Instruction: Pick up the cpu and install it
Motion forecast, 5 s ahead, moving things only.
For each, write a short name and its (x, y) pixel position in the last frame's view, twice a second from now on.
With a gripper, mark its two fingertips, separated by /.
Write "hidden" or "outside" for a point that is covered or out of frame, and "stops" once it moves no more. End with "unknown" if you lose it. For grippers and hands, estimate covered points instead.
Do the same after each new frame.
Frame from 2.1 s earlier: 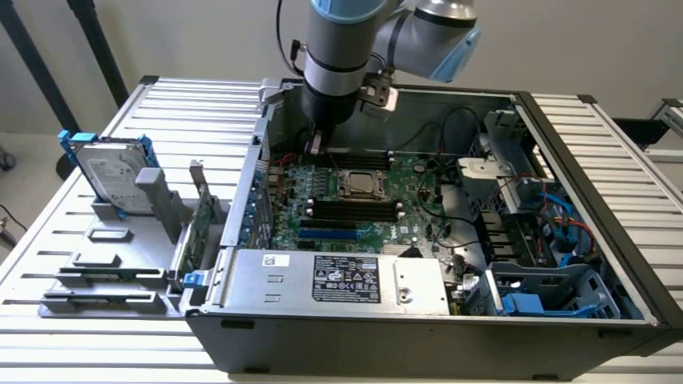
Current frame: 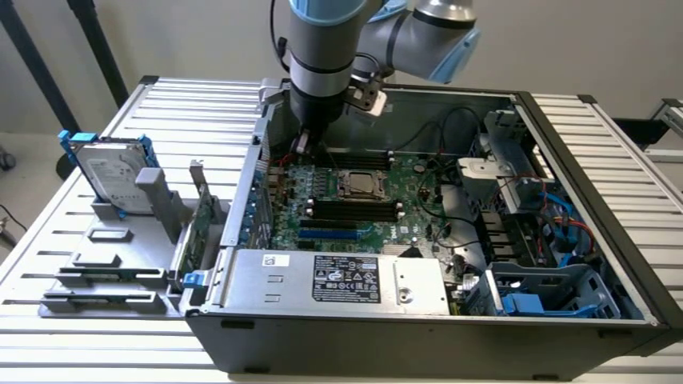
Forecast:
gripper: (313, 156)/(313, 156) (314, 155)/(314, 154) (316, 152)/(316, 152) (317, 151)/(317, 151) (318, 151)/(318, 151) (317, 150)/(318, 150) (315, 150)/(315, 150) (315, 146)/(315, 146) (316, 145)/(316, 145) (319, 145)/(320, 145) (327, 145)/(327, 144)

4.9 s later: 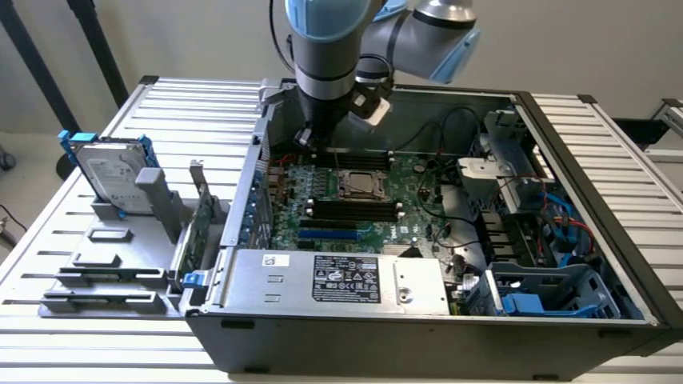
metal CPU socket lever: (337, 161) (340, 160) (345, 160) (352, 159) stops
gripper: (325, 145)/(325, 144) (332, 145)/(332, 144) (336, 145)/(336, 144) (337, 145)/(337, 144) (337, 145)/(337, 145) (337, 147)/(337, 147) (337, 149)/(337, 148) (337, 152)/(337, 152) (338, 156)/(338, 155) stops

